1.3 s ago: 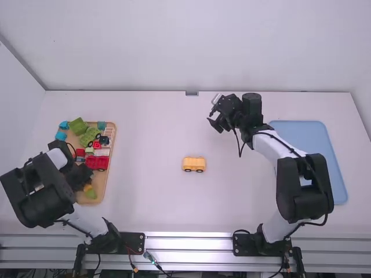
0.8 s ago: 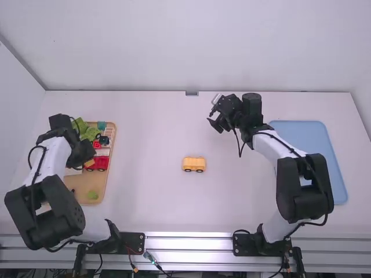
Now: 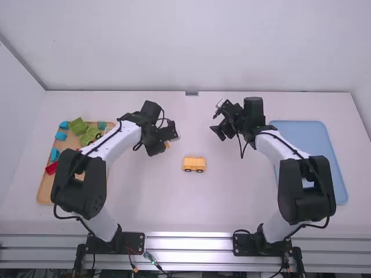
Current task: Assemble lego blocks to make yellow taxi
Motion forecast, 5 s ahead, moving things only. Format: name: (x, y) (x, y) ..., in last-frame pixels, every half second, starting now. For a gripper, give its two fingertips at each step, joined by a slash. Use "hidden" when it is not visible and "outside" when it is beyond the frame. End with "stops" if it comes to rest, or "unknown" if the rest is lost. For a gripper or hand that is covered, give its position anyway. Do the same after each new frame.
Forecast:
yellow lego roof block: (165, 144) (165, 149) (166, 154) (166, 160) stops
robot's left gripper: (160, 145)/(162, 150) (165, 154)/(164, 160) (164, 158)/(164, 167) (167, 152)/(165, 172) (163, 144)/(160, 165) (167, 147)/(164, 169) (168, 149)/(164, 169) (166, 154)/(163, 167) (166, 157)/(165, 164) stops

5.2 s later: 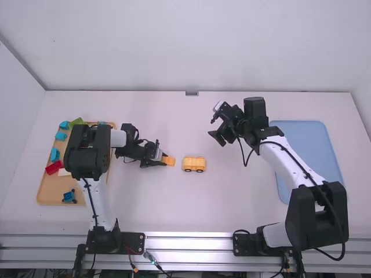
yellow lego roof block: (168, 161) (176, 161) (185, 161) (192, 160) (193, 161) (194, 161) (192, 161) (192, 161) (192, 160) stops
robot's left gripper: (168, 158)/(167, 164) (170, 153)/(168, 159) (184, 152)/(182, 158) (191, 158)/(190, 164) (193, 158)/(192, 164) (194, 157)/(193, 164) (192, 157)/(192, 163) (191, 158)/(191, 164) (191, 158)/(191, 164) (192, 154)/(192, 160) (193, 155)/(193, 161)
robot's right gripper: (209, 132)/(223, 113) (205, 141)/(214, 120) (201, 156)/(204, 135) (214, 163)/(215, 141) (202, 168)/(204, 147) (199, 173)/(200, 152) (198, 173)/(199, 152) (194, 171)/(195, 151) (193, 167)/(194, 156) stops

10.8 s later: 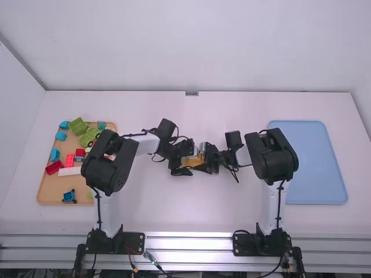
yellow lego roof block: (194, 158) (194, 157) (195, 152) (240, 119) (301, 131) (300, 145) (300, 150) stops
yellow lego car base with wheels: (194, 162) (194, 162) (194, 157) (239, 124) (298, 136) (296, 150) stops
robot's left gripper: (193, 155)/(192, 175) (181, 145)/(182, 165) (164, 129)/(171, 149) (145, 126)/(163, 136) (139, 133)/(158, 139) (140, 131)/(159, 135) (138, 107)/(161, 114) (120, 117)/(142, 120) (115, 137)/(130, 138) (121, 161)/(126, 161) (124, 167)/(124, 167)
robot's right gripper: (194, 167)/(195, 155) (194, 166)/(195, 155) (193, 163)/(195, 152) (233, 129)/(242, 120) (297, 137)/(311, 138) (285, 150)/(307, 154) (285, 123)/(313, 122) (269, 113)/(294, 110) (263, 123)/(279, 123) (264, 149)/(269, 149) (262, 164)/(262, 164)

